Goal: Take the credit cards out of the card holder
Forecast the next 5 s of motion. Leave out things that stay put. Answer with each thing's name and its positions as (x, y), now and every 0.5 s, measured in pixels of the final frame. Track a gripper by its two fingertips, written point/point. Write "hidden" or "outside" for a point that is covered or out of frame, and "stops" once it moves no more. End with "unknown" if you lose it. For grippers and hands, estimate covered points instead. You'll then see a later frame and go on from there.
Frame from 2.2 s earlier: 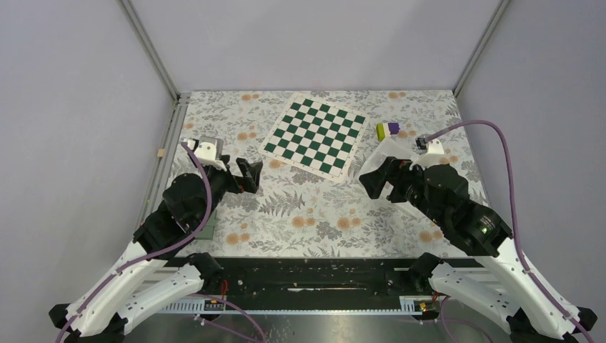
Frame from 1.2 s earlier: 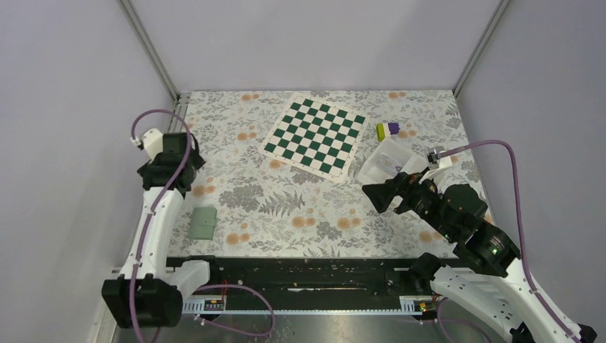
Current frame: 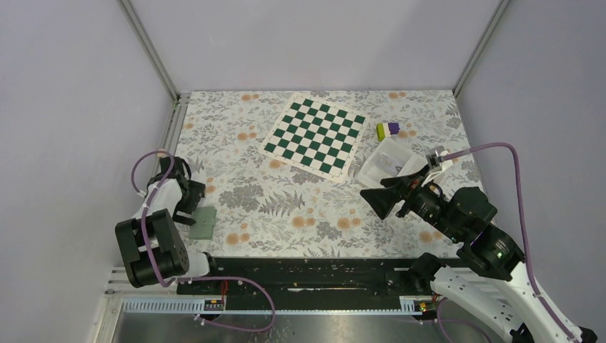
green card holder: (203, 223) (223, 219) (248, 215) (254, 214) (259, 214) (270, 212) (270, 212) (271, 212) (274, 212) (277, 213) (279, 213)
robot's left gripper: (194, 221)/(202, 198) (217, 210)/(227, 191) (244, 204)/(256, 185) (228, 207)/(245, 191) (247, 217)/(261, 201) (259, 222)/(271, 209) (246, 220)/(258, 206) (257, 217)/(266, 205) (264, 217)/(272, 206) (267, 218)/(275, 207) (266, 220)/(274, 210)
robot's right gripper: (361, 189)/(380, 180) (363, 187)/(384, 178) (360, 184)/(380, 179) (340, 191)/(356, 194) (332, 192)/(350, 197) (305, 199)/(320, 203) (282, 204)/(296, 209) (278, 210)/(292, 216) (276, 216)/(289, 220) (277, 218)/(289, 222) (284, 209)/(298, 212)

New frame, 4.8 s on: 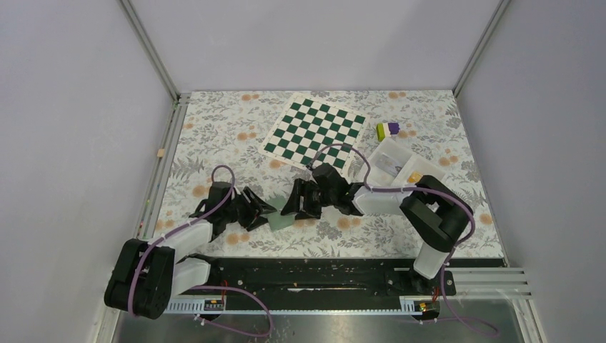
green card holder: (278, 213) (279, 213) (282, 212) (284, 210) (286, 203) (288, 194) (290, 186) (292, 187) (294, 190) (295, 194) (290, 201)
robot's left gripper: (268, 219)/(275, 209) (269, 220)/(275, 212) (273, 219)/(278, 212) (276, 218)/(281, 212) (278, 218)/(282, 212) (280, 219)/(284, 213) (277, 212)/(285, 204) (281, 198)/(286, 193) (288, 191)/(289, 189) (288, 190)/(288, 189) (283, 196)/(284, 196)
robot's right gripper: (282, 213)/(296, 217) (282, 208)/(297, 210) (284, 206)/(297, 210) (285, 207)/(295, 209) (290, 204)/(291, 204) (290, 205)/(291, 206) (298, 186)/(298, 186) (305, 183)/(305, 183) (306, 188)/(306, 188) (308, 192)/(309, 192) (314, 189)/(321, 188)

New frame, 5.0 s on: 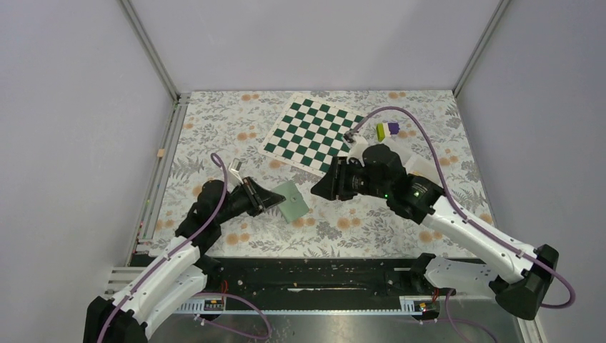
robot's right gripper: (312, 190)/(320, 188) (299, 204)/(312, 201) (293, 207)/(306, 203) (299, 204)/(304, 202) (302, 202)/(302, 202) (306, 198)/(306, 198) (313, 198)/(315, 197) (310, 202)/(320, 199) (312, 206)/(321, 203) (308, 210)/(313, 207) (308, 211)/(312, 208)

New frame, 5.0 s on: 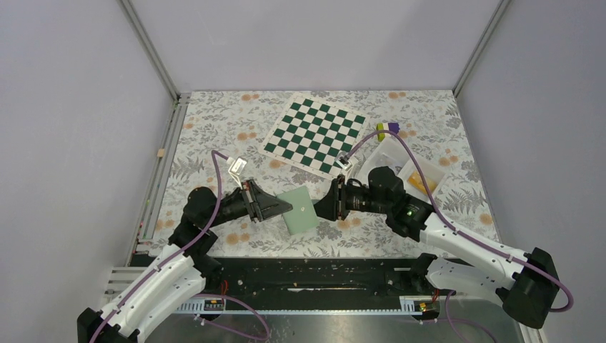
green card holder: (298, 209) (299, 210) (300, 212) (303, 214) (309, 212) (312, 211) (314, 211) (319, 213) stops
robot's left gripper: (291, 204)/(292, 205) (293, 203)/(293, 204) (294, 206)/(294, 207) (294, 209)/(294, 210) (290, 204)/(296, 207) (289, 204)/(297, 207) (292, 199)/(294, 208) (303, 202)/(300, 215) (310, 206)/(308, 220) stops
robot's right gripper: (309, 210)/(311, 208) (313, 209)/(313, 209) (312, 210)/(315, 207) (312, 209)/(312, 209) (323, 205)/(323, 205) (328, 202)/(328, 202) (330, 199)/(330, 199) (329, 201)/(329, 201) (329, 203)/(329, 203) (327, 206)/(327, 206) (325, 208)/(325, 208)

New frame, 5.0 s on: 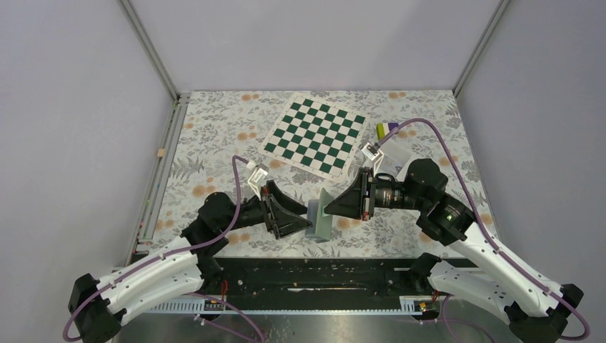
green card holder: (320, 216) (319, 228) (318, 240) (321, 244) (323, 222) (318, 202) (317, 200) (317, 197) (319, 200) (320, 212) (319, 220)
robot's left gripper: (309, 209)/(312, 222) (303, 193)/(304, 227) (324, 203)/(316, 237) (319, 224)/(318, 225) (312, 202)/(312, 202) (310, 196)/(310, 196) (308, 189)/(308, 189) (309, 187)/(309, 187) (313, 192)/(313, 192) (314, 202)/(315, 203) (314, 211)/(315, 211)
robot's right gripper: (325, 208)/(325, 208) (322, 222)/(322, 222) (327, 230)/(327, 230) (329, 232)/(329, 232) (343, 210)/(347, 199) (339, 225)/(348, 192) (329, 221)/(339, 189) (327, 210)/(341, 181) (327, 209)/(341, 180) (326, 211)/(340, 179) (323, 223)/(329, 194)

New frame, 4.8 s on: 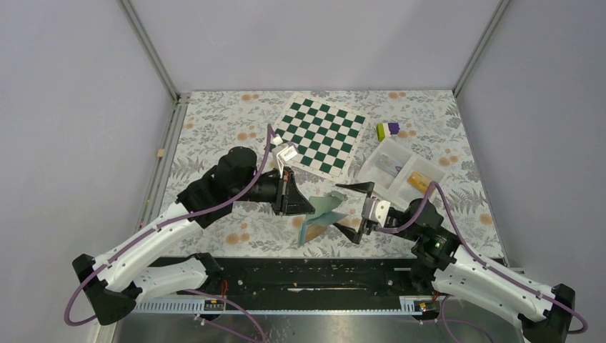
green card holder: (321, 217) (313, 225) (315, 198) (320, 184) (322, 179) (322, 179) (321, 180) (319, 183) (318, 186) (317, 192) (317, 194)
robot's left gripper: (314, 209)/(315, 209) (311, 214)/(311, 214) (283, 162)/(295, 175) (291, 182)/(296, 194) (295, 183)/(294, 191) (298, 183)/(296, 185) (298, 186)/(297, 186) (298, 187)/(298, 188) (296, 190)/(296, 190) (295, 197)/(295, 197) (294, 199)/(294, 199)
robot's right gripper: (325, 218)/(334, 186) (326, 212)/(326, 212) (337, 193)/(337, 193) (343, 181)/(343, 181) (343, 180)/(343, 180) (339, 178)/(339, 178) (344, 182)/(347, 181) (382, 176)/(386, 173) (313, 192)/(319, 187) (319, 193)/(325, 187) (316, 198)/(321, 191)

